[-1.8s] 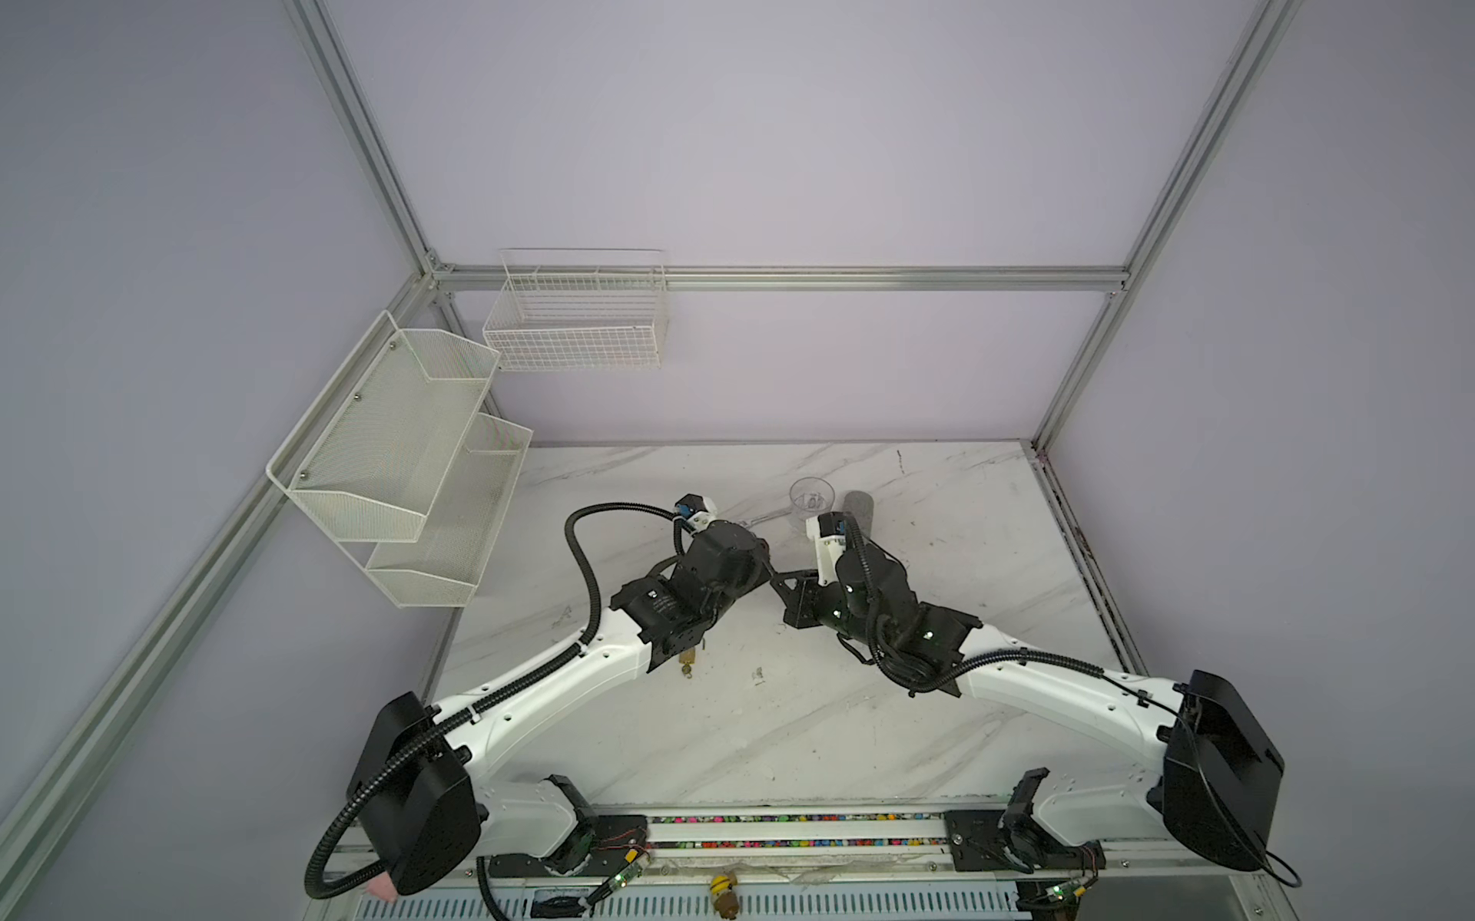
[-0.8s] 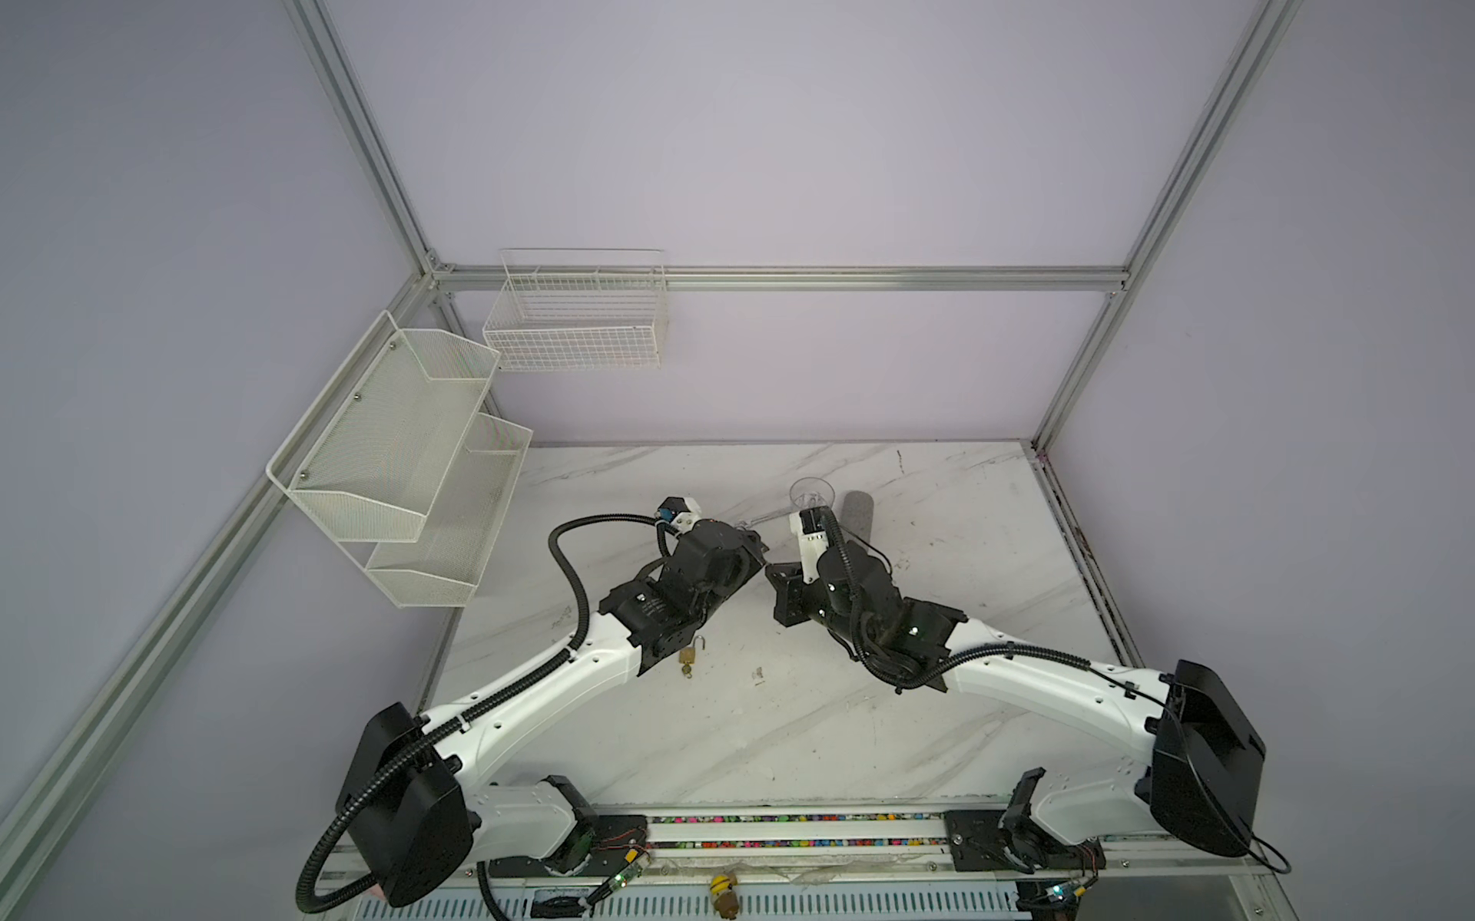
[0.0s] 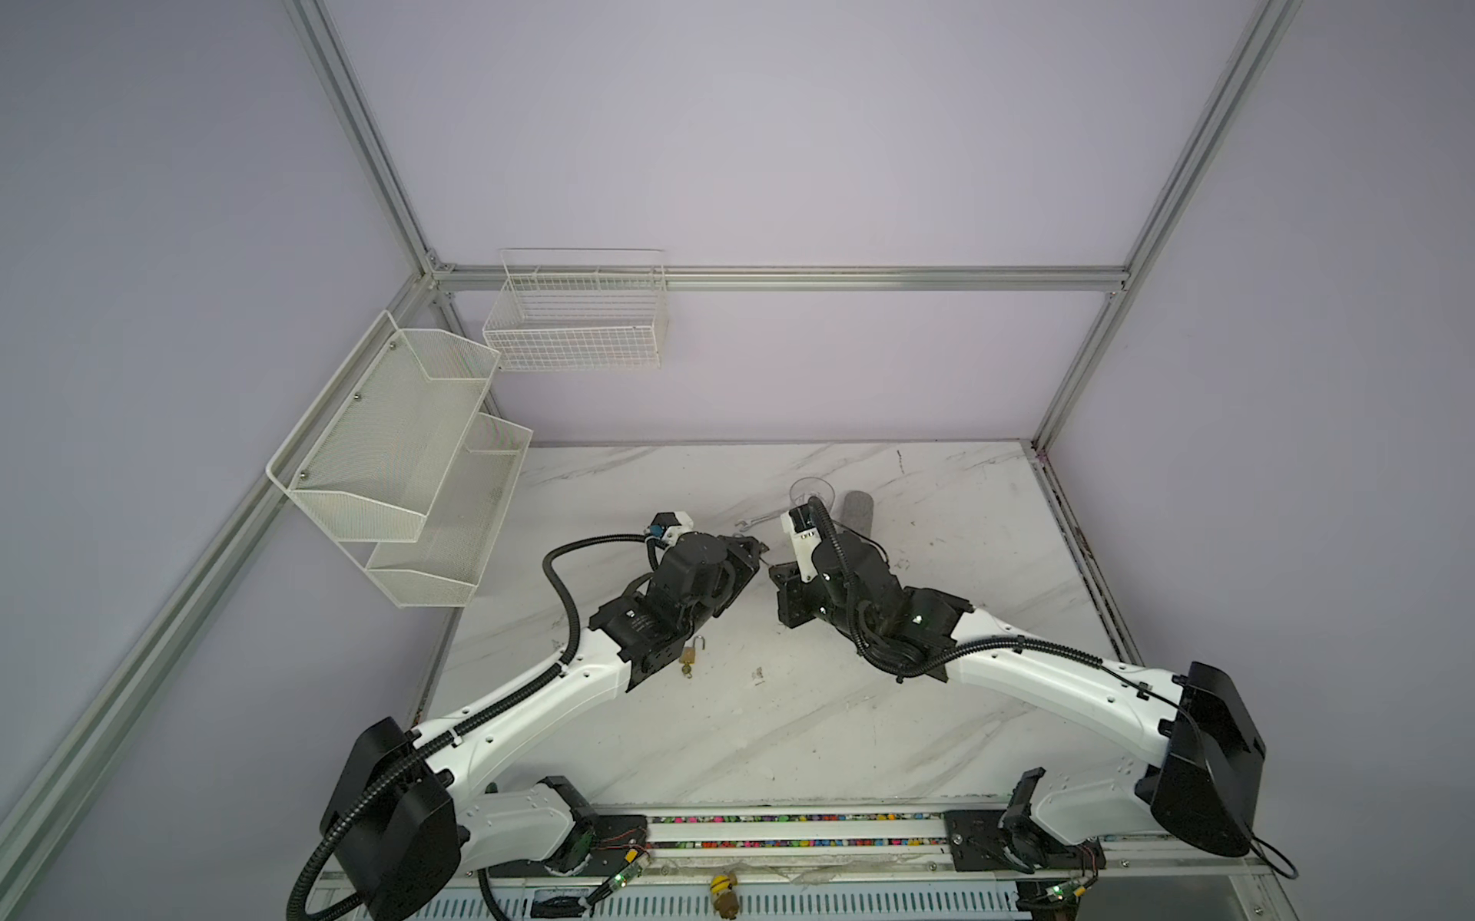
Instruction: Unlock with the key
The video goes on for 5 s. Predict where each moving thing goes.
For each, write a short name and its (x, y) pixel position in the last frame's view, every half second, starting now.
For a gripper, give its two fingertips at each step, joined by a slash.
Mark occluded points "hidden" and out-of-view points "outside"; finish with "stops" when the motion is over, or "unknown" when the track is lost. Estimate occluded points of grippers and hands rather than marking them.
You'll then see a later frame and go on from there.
black padlock: (761, 548) (758, 547) (751, 546) (742, 546) (736, 548) (733, 555) (730, 548) stops

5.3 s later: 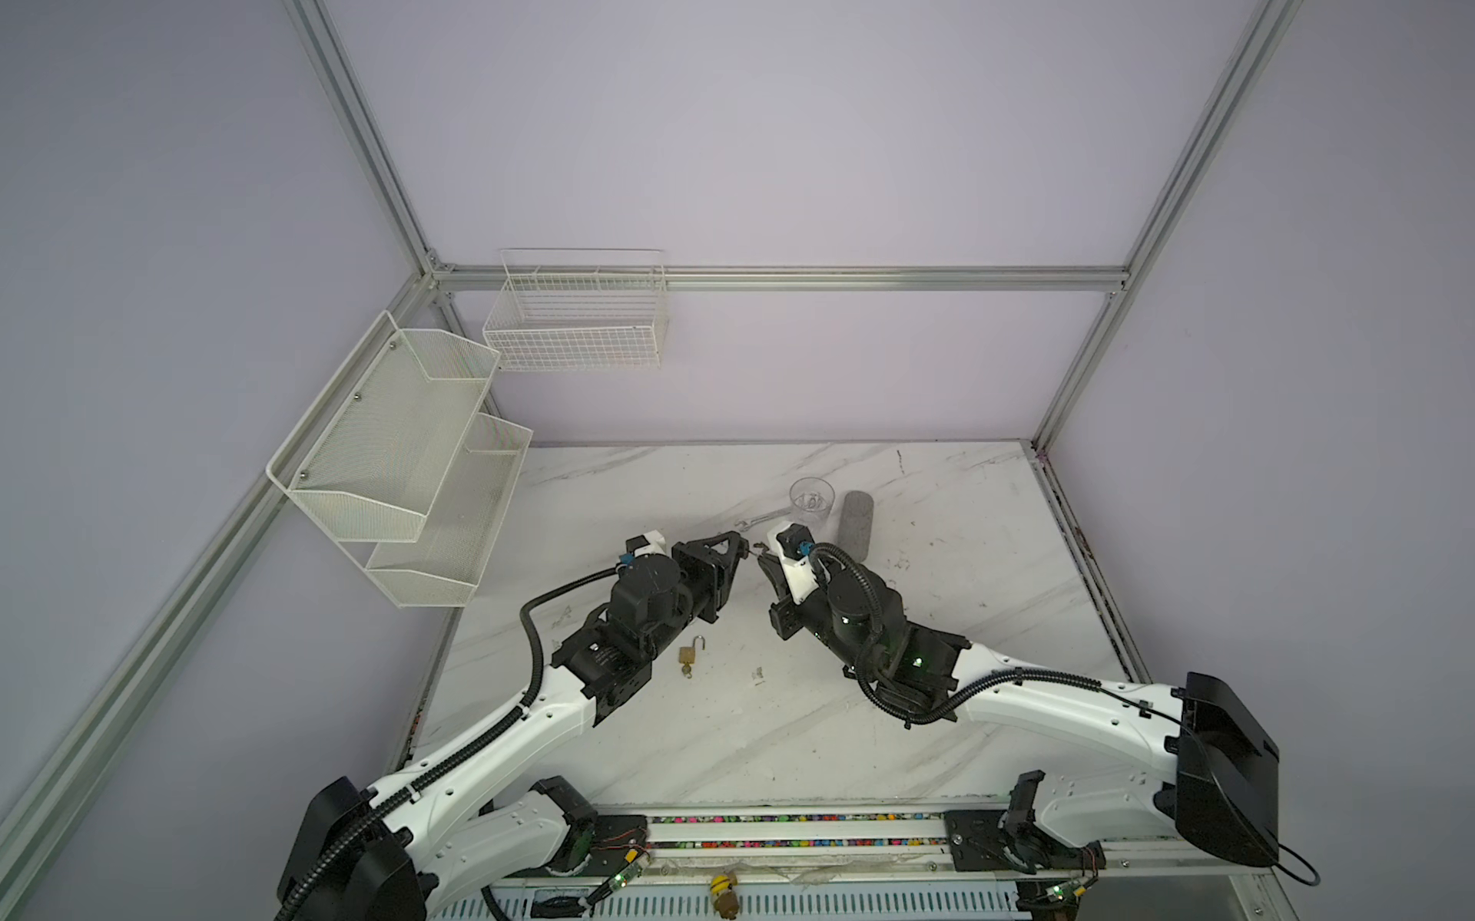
black padlock: (740, 543) (742, 543) (737, 546) (737, 543) (737, 539) (742, 539) (735, 566) (743, 576) (759, 589) stops
small silver key: (754, 550) (754, 550) (744, 550) hidden hidden hidden (747, 583) hidden hidden (767, 578) (770, 579)
robot's left gripper: (740, 554)/(740, 539) (742, 553)/(742, 538) (740, 559)/(741, 543) (740, 555)/(742, 540) (741, 550)/(742, 535) (746, 551)/(749, 537) (729, 572)/(743, 565) (739, 581)/(755, 588) (752, 585)/(766, 596) stops
robot's right gripper: (759, 560)/(761, 558) (758, 561)/(760, 560) (745, 560)/(746, 559) (746, 557)/(747, 556) (746, 553)/(747, 553) (744, 553)/(756, 555) (793, 528)/(816, 530) (792, 542)/(819, 541) (767, 545)/(796, 538) (758, 561)/(787, 550) (762, 561)/(792, 549)

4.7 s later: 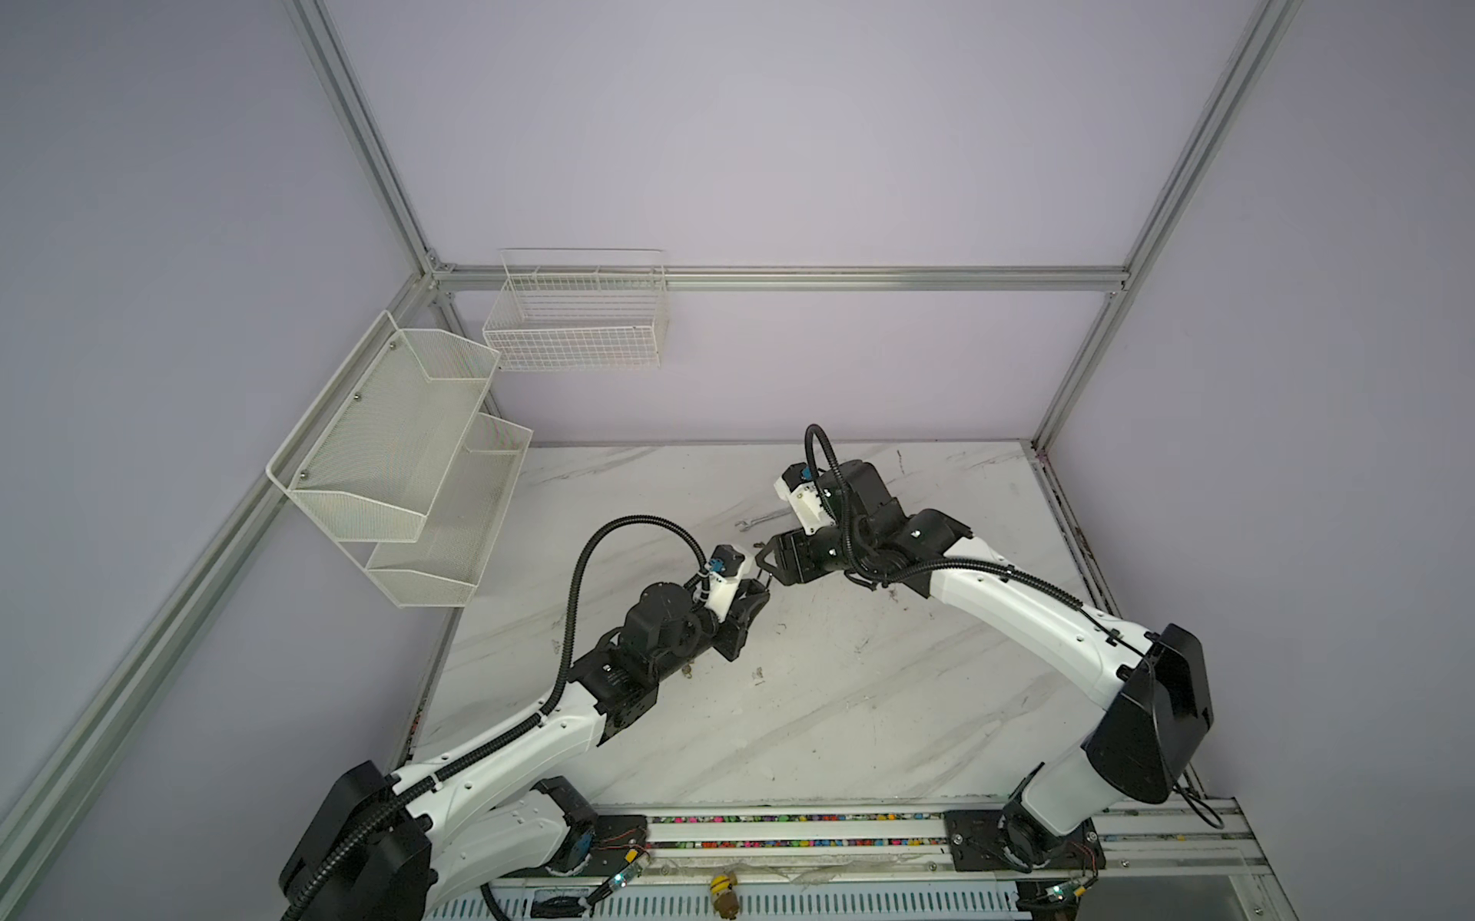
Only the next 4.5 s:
black padlock: (761, 587) (756, 589) (751, 595) (747, 603) hidden hidden hidden (737, 608) stops
small silver key: (767, 578) (772, 580) (794, 581) (818, 576) hidden hidden (892, 594) stops
robot's left gripper: (752, 584)/(766, 595) (748, 585)/(762, 596) (745, 580)/(759, 591) (730, 604)/(747, 609) (731, 602)/(747, 603) (730, 605)/(746, 606) (727, 607)/(749, 608) (695, 550)/(750, 546) (507, 567)/(569, 542) (545, 575)/(603, 564)
robot's right gripper: (757, 561)/(786, 550) (764, 561)/(795, 549) (776, 583)/(806, 569) (814, 564)/(850, 560) (832, 558)/(867, 562) (840, 547)/(874, 553) (841, 544)/(875, 551) (875, 510)/(916, 526) (974, 506)/(1022, 536) (952, 530)/(1005, 543)

